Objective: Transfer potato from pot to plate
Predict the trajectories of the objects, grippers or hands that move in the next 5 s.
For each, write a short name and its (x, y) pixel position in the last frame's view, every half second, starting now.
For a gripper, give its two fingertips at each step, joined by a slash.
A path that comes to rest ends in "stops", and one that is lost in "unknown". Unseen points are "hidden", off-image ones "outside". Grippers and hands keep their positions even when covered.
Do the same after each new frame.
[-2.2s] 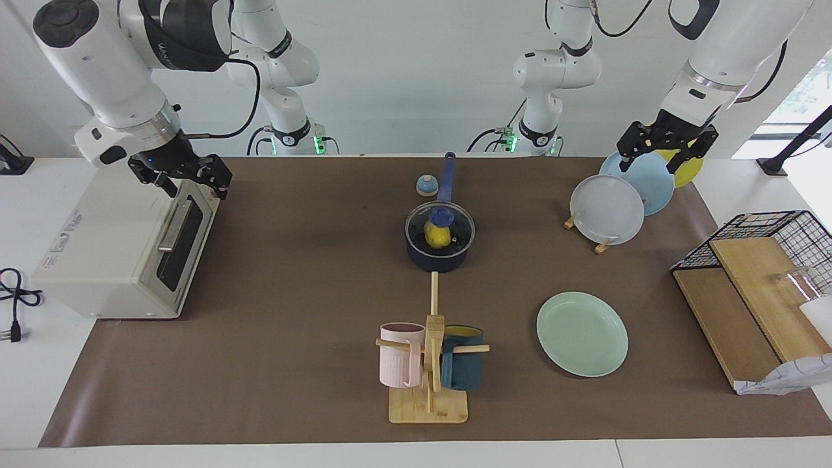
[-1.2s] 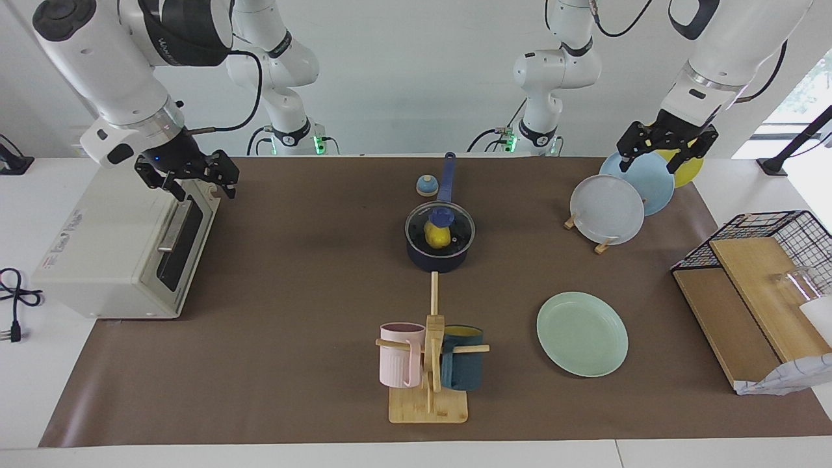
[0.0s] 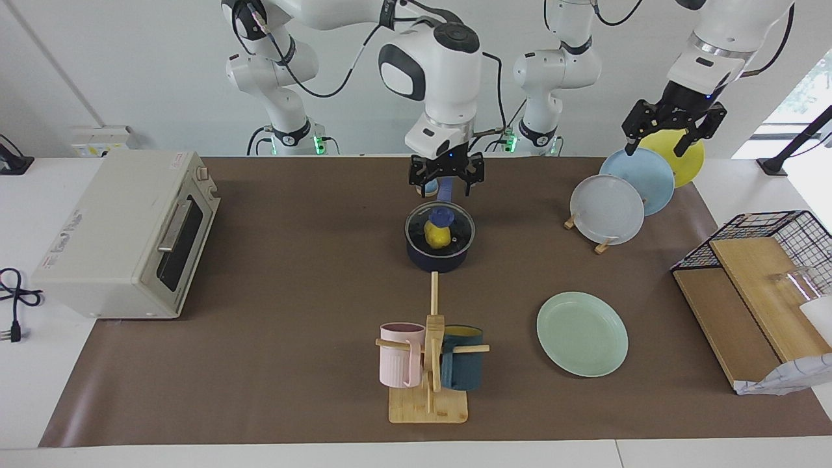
glass lid with blue knob: (439, 227) (439, 227) (439, 227) (439, 227) (439, 227) (438, 227) (380, 243) (293, 264) (260, 274) (267, 276) (269, 277)
robot's left gripper: (632, 152)/(678, 153) (633, 142)/(680, 143) (633, 142)/(680, 143) (631, 142)/(678, 143) (631, 142)/(678, 143) (631, 142)/(677, 143) (611, 146)/(656, 146) (519, 160)/(559, 157) (445, 215)/(479, 209) (428, 227)/(461, 221) (417, 226)/(450, 223)
robot's right gripper: (425, 196)/(464, 195) (430, 218)/(465, 214) (419, 230)/(455, 226) (424, 229)/(459, 224) (426, 230)/(454, 226) (429, 230)/(452, 227) (382, 243)/(409, 238) (254, 265)/(283, 255) (248, 278)/(274, 269) (254, 277)/(279, 269) (240, 267)/(279, 255)

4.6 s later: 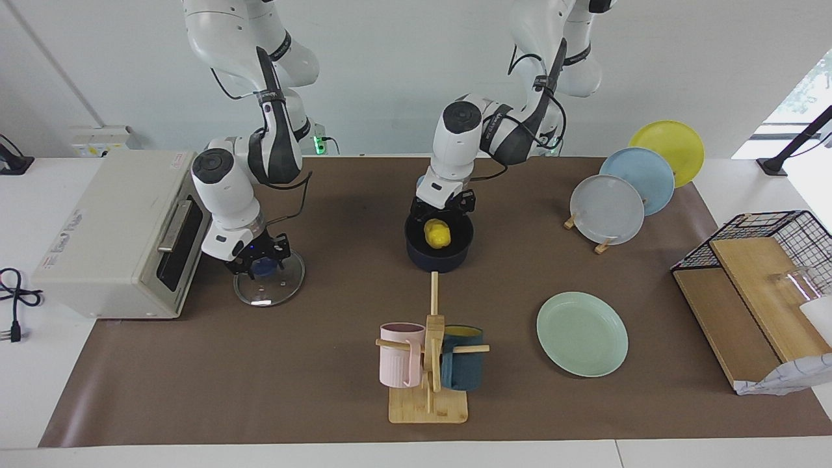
yellow potato: (437, 234) (437, 234) (436, 234) (433, 235) (433, 235) (447, 229) (486, 231) (546, 261) (576, 301) (579, 320) (578, 318)
robot's left gripper: (422, 225)/(455, 220) (417, 227)/(449, 224) (415, 227)/(447, 225) (419, 230)/(441, 228) (421, 230)/(441, 229) (432, 230)/(453, 228) (480, 218)/(503, 216) (553, 269)/(576, 268) (565, 307)/(587, 308) (568, 309)/(593, 311) (576, 301)/(615, 303)
robot's right gripper: (254, 277)/(280, 268) (230, 251)/(272, 240) (206, 197)/(254, 191) (199, 199)/(246, 196) (206, 184)/(252, 181) (202, 185)/(248, 183) (191, 186)/(238, 184) (191, 186)/(237, 184) (183, 188)/(230, 187) (170, 189)/(217, 190) (172, 189)/(219, 190)

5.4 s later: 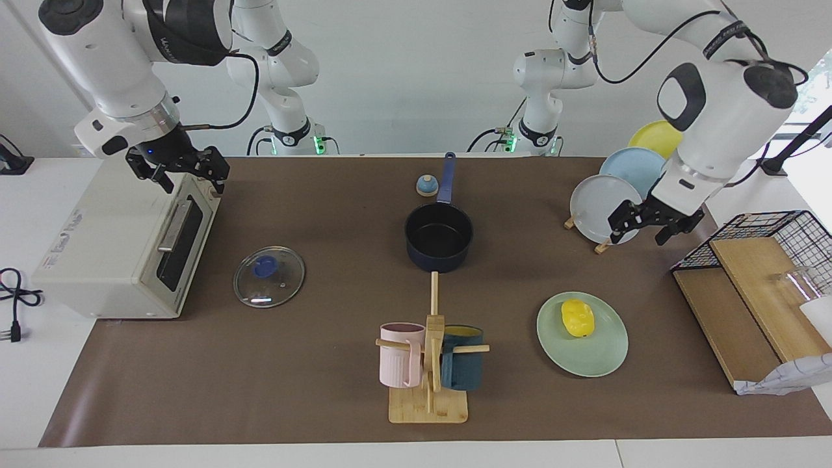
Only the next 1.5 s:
robot's left gripper: (615, 242)/(657, 242) (633, 160)/(676, 160) stops

